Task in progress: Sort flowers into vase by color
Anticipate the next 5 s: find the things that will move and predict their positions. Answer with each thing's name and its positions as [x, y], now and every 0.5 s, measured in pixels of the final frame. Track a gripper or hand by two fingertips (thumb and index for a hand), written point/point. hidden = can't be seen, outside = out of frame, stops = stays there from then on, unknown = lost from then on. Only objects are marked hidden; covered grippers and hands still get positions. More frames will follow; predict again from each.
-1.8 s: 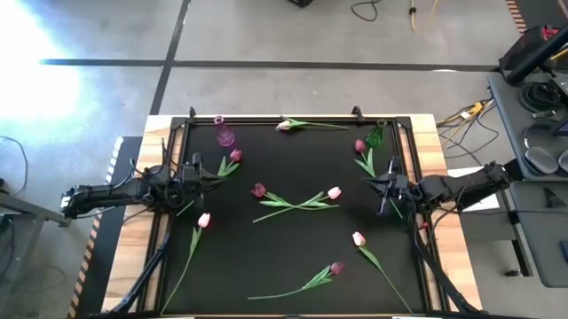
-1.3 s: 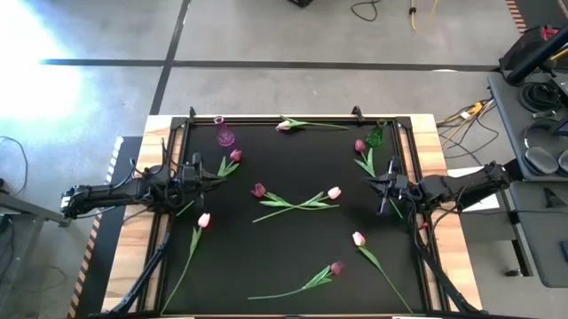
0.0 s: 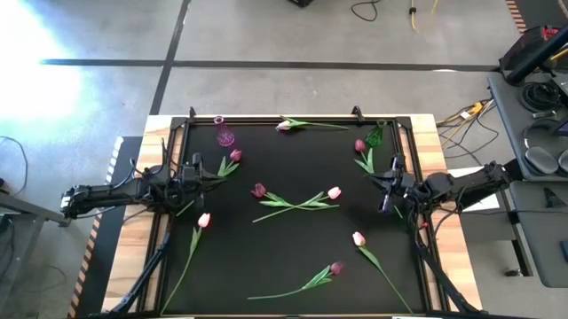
pale pink tulip: [304, 124] [304, 124] [304, 124] [304, 124] [304, 124] [304, 124] [303, 117] [309, 103] [346, 92] [384, 89] [387, 93]
right gripper: [366, 174]/[367, 176] [348, 160]/[348, 165] [330, 146]/[330, 153] [314, 133]/[313, 144] [299, 121]/[297, 136] [297, 121]/[296, 130] [297, 115]/[297, 119] [304, 98]/[303, 102] [343, 86]/[340, 90] [386, 82]/[383, 84] [391, 85]/[387, 86]
human hand: outside outside outside outside [338, 293]/[340, 281] [333, 285]/[333, 272] [333, 287]/[333, 275] [340, 300]/[338, 287] outside outside outside

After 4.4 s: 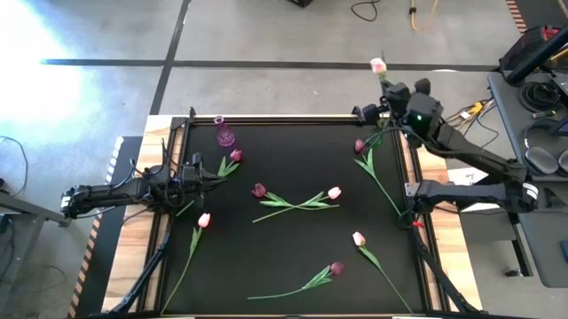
pale pink tulip: [383, 89] [388, 92] [385, 94] [385, 100] [385, 106] [385, 112] stops
right gripper: [385, 82]/[382, 83] [391, 84]/[388, 86] [389, 86]/[385, 88] [389, 92]/[385, 94] [390, 98]/[384, 99] [391, 103]/[384, 105] [395, 107]/[380, 109] [398, 111]/[383, 113] [399, 116]/[384, 120] [397, 122]/[382, 131] [390, 127]/[380, 136]

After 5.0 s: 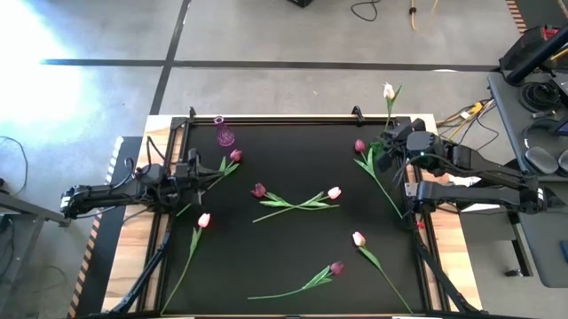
dark purple tulip: [216, 178] [216, 178] [216, 178] [216, 178] [216, 178] [216, 178] [216, 177] [221, 166] [231, 127] [218, 96] [215, 81]
left gripper: [224, 172]/[224, 175] [226, 177]/[226, 180] [226, 168]/[227, 173] [225, 166]/[229, 176] [222, 166]/[230, 176] [222, 167]/[228, 176] [223, 169]/[226, 174] [226, 160]/[228, 163] [231, 125]/[233, 129] [218, 91]/[221, 94] [216, 74]/[218, 76]
right gripper: [390, 127]/[380, 136] [373, 142]/[368, 148] [357, 153]/[355, 156] [352, 159]/[351, 161] [348, 168]/[348, 171] [343, 177]/[342, 179] [338, 182]/[338, 184] stops

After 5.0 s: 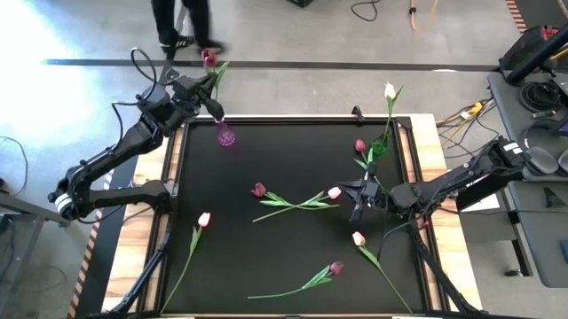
dark purple tulip: [215, 81] [220, 84] [218, 96] [218, 109] [216, 114] [221, 116] [227, 113] stops
left gripper: [216, 74]/[218, 76] [221, 77]/[224, 79] [217, 87]/[220, 88] [217, 98]/[219, 100] [208, 105]/[218, 113] [204, 118]/[217, 124] [220, 141]/[226, 150] [230, 163]/[231, 170] [236, 169]/[236, 172] [240, 173]/[240, 175] [241, 173]/[241, 176]
right gripper: [337, 182]/[337, 184] [337, 182]/[337, 184] [337, 182]/[337, 184] [337, 182]/[337, 184] [337, 182]/[337, 184] [337, 182]/[337, 184] [337, 182]/[337, 185] [335, 184]/[335, 188] [321, 190]/[322, 196] [303, 198]/[301, 207] [288, 195]/[286, 207]

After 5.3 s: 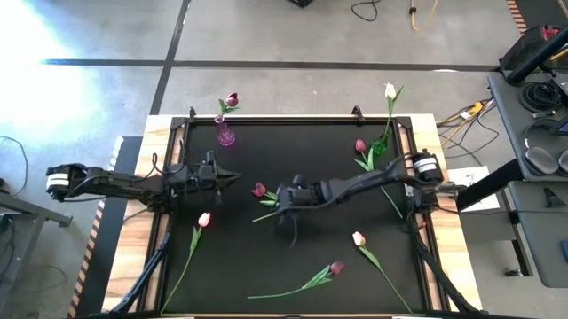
dark purple tulip: [288, 202] [288, 202] [288, 202] [288, 202] [289, 200] [283, 198] [278, 197] [272, 192] [266, 191] [263, 190] [251, 175]
pale pink tulip: [302, 204] [302, 204] [302, 204] [302, 204] [302, 203] [301, 202] [300, 201] [294, 194] stops
left gripper: [242, 174]/[242, 176] [242, 175]/[242, 177] [242, 175]/[242, 177] [244, 175]/[244, 178] [245, 176]/[245, 179] [245, 175]/[245, 179] [246, 173]/[246, 179] [247, 177]/[245, 186] [254, 181]/[251, 192] [258, 187]/[256, 193] [248, 175]/[248, 178]
right gripper: [280, 192]/[277, 207] [278, 196]/[276, 209] [278, 198]/[276, 207] [277, 200]/[277, 204] [277, 198]/[277, 201] [275, 197]/[274, 200] [272, 196]/[271, 198] [267, 189]/[267, 191] [259, 185]/[259, 188] [255, 184]/[254, 188] [261, 184]/[260, 189]

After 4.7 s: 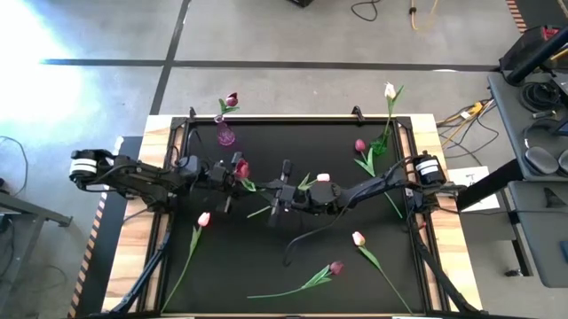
dark purple tulip: [263, 190] [243, 165] [222, 141] [202, 116] [199, 101] [198, 89] [203, 93] [204, 97] [200, 104] [197, 111] [196, 119]
left gripper: [258, 189]/[257, 192] [242, 166]/[242, 169] [225, 143]/[227, 146] [209, 121]/[212, 123] [208, 108]/[211, 110] [209, 97]/[211, 99] [212, 100]/[214, 102] [214, 103]/[218, 106] [209, 107]/[217, 112] [204, 113]/[215, 119] [203, 122]/[213, 128]
right gripper: [255, 183]/[254, 189] [265, 184]/[264, 189] [275, 185]/[275, 189] [286, 186]/[285, 189] stops

